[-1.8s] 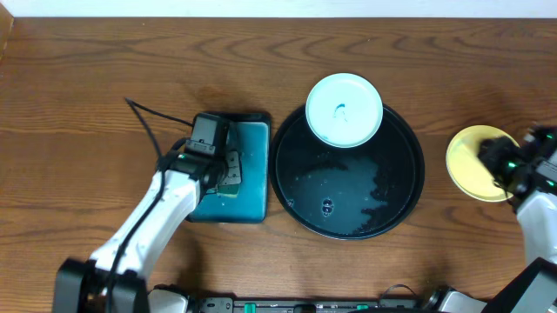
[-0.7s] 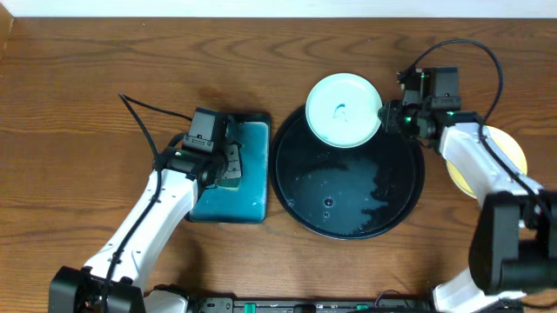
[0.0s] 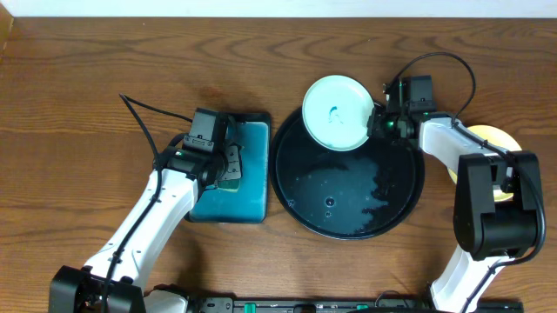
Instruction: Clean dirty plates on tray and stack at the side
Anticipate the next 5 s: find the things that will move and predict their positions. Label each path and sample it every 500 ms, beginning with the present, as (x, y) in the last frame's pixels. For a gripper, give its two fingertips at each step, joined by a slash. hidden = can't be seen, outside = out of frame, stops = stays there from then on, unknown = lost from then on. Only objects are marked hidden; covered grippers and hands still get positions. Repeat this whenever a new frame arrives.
pale green plate: (339, 113) (335, 156) (332, 183) stops
green and yellow sponge: (228, 168) (228, 168) (228, 168) (229, 163) (229, 147) (227, 134) stops
robot's left gripper: (224, 163)/(226, 163) (224, 164)/(226, 163) (224, 164)/(226, 164) (224, 164)/(226, 164) (221, 137)/(223, 136) (223, 131)/(225, 131) stops
robot's right gripper: (370, 124)/(371, 124) (374, 164)/(374, 164) (368, 187)/(368, 187) stops

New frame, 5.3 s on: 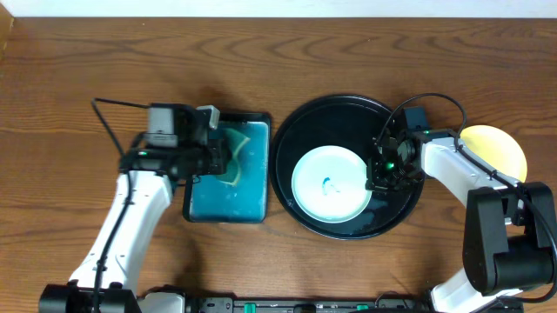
green and yellow sponge: (232, 156) (240, 164) (273, 168) (306, 173) (320, 174) (317, 172) (314, 171) (328, 185) (323, 180) (311, 172) (316, 187)
robot's left gripper: (226, 154)/(228, 154) (216, 163)/(218, 163) (226, 165)/(229, 165) (305, 150)/(308, 151) (334, 184)/(336, 185) (333, 184)/(335, 185) (310, 165)/(312, 165) (342, 196)/(345, 196) (313, 165)/(315, 165) (317, 178)/(319, 178) (318, 189)/(321, 190)

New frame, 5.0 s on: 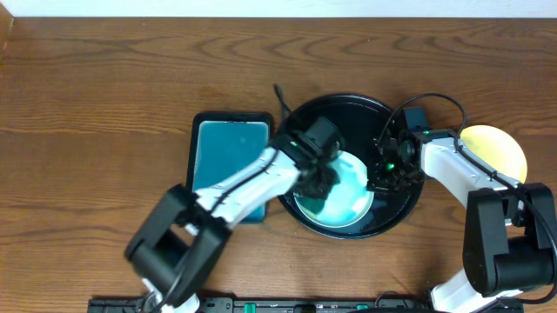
pale green plate: (333, 189) (333, 188) (333, 188) (333, 188) (333, 188) (334, 184) (340, 164) (344, 154) (346, 150) (351, 148) (358, 146)
green and yellow sponge: (317, 188) (253, 143) (226, 156) (228, 170) stops
robot's left gripper: (317, 187)/(319, 187) (251, 139)/(254, 139) (224, 152)/(226, 151) (224, 167)/(231, 166) (216, 171)/(233, 168) (204, 161)/(234, 157) (203, 165)/(234, 161) stops
robot's right gripper: (369, 187)/(369, 187) (369, 187)/(369, 187) (369, 187)/(369, 187) (369, 187)/(369, 187) (369, 187)/(369, 187) (368, 186)/(368, 186) (372, 160)/(372, 160) (401, 141)/(401, 141) (393, 138)/(393, 138) (380, 137)/(380, 137) (379, 131)/(379, 131)

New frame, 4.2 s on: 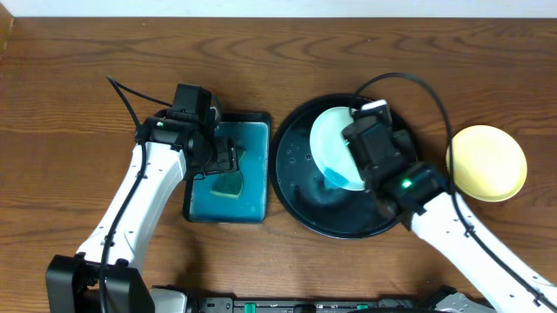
pale green plate: (347, 149) (354, 147) (361, 145) (368, 142) (369, 136) (369, 131) (392, 133) (442, 135) (479, 151) (494, 162) (486, 162)
robot's right gripper: (386, 138)/(386, 138) (379, 135)/(379, 135) (381, 129)/(381, 129) (380, 119)/(380, 119) (382, 115)/(382, 115) (388, 111)/(388, 111) (434, 133)/(434, 133) (474, 158)/(474, 158) (524, 188)/(524, 188) (522, 185)/(526, 198) (497, 147)/(510, 168)

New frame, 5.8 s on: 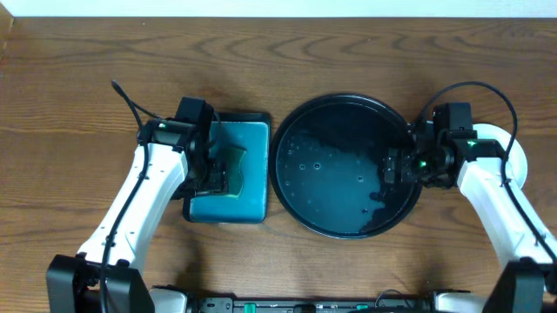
robot's left gripper: (186, 193)/(219, 190) (179, 191)/(213, 188) (170, 197)/(206, 195) (170, 197)/(206, 195) (171, 198)/(206, 195) (171, 198)/(206, 196) (171, 198)/(206, 196) (171, 198)/(206, 195) (171, 198)/(206, 195) (171, 198)/(206, 195) (169, 192)/(204, 192)
robot's right gripper: (381, 169)/(419, 173) (395, 181)/(440, 181) (404, 201)/(452, 200) (404, 210)/(450, 209) (414, 197)/(464, 195) (412, 174)/(463, 170) (410, 176)/(459, 175) stops

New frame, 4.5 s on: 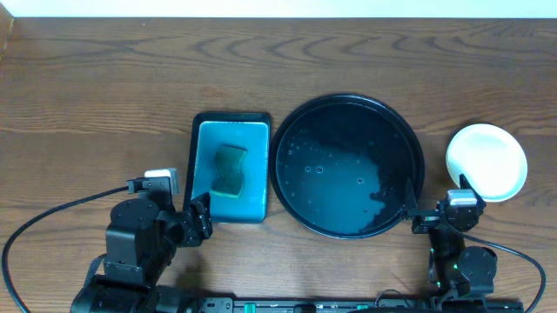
robot's left gripper: (171, 198)/(206, 195) (169, 192)/(204, 192) (174, 176)/(208, 178) (180, 169)/(216, 177) (186, 176)/(221, 185) (183, 176)/(218, 183) stops

